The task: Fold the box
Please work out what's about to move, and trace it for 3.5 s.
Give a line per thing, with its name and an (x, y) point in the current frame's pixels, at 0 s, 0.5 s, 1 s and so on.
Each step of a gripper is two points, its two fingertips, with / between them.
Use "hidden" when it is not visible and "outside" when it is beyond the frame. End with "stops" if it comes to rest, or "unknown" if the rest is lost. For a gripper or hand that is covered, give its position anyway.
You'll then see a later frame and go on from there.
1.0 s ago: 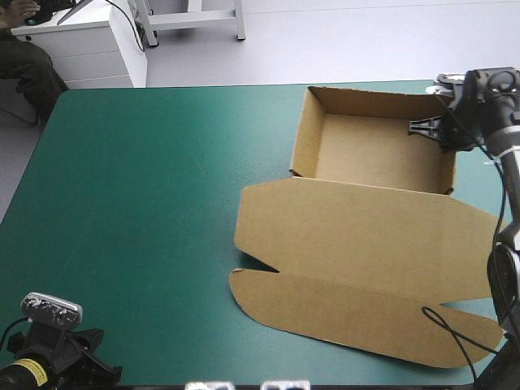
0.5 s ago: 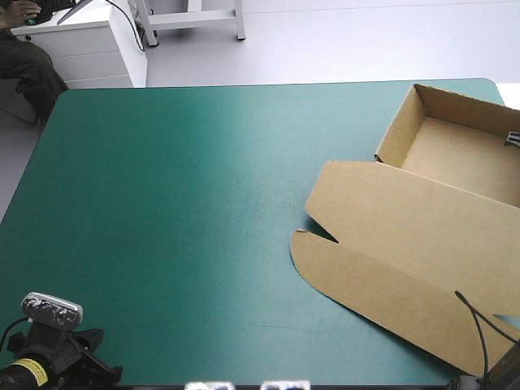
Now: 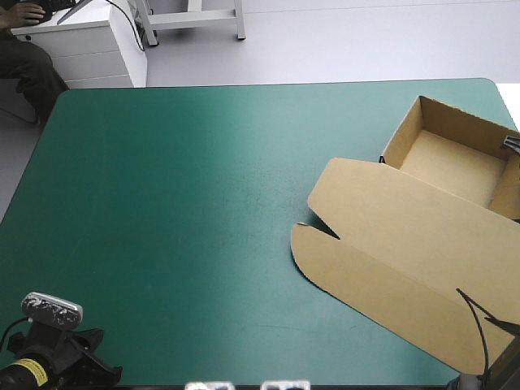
right gripper: (502, 146)/(505, 140) (504, 131)/(507, 123) (476, 182)/(479, 175) (435, 304)/(436, 296) (413, 357)/(411, 349) stops

